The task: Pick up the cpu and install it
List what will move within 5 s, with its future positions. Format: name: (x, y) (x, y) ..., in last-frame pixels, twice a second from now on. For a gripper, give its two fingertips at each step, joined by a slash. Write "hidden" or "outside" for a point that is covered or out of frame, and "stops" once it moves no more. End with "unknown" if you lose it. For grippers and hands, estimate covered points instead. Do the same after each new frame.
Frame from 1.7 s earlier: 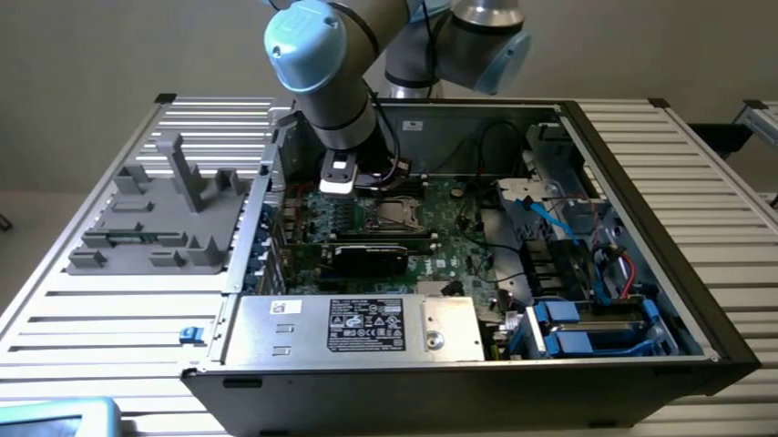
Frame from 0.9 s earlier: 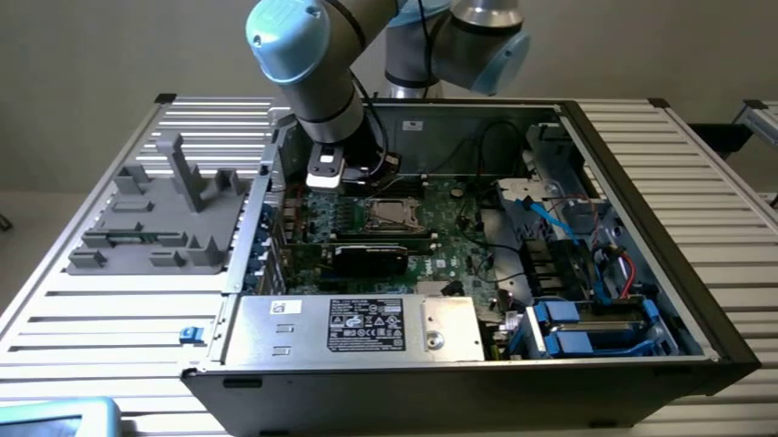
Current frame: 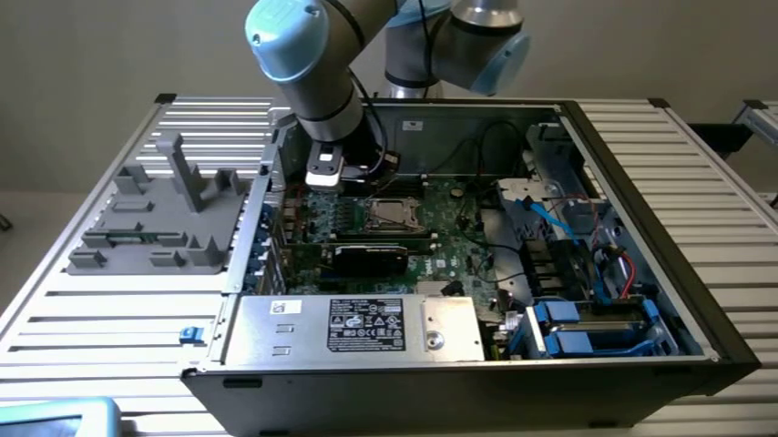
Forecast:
gripper: (371, 188)/(371, 188) (374, 188)/(374, 188) (375, 189)/(375, 189) (375, 190)/(375, 190) (376, 191)/(377, 191) (378, 191)/(378, 192) (380, 192)/(380, 192) (382, 193)/(383, 193) (385, 193)/(385, 193) stops

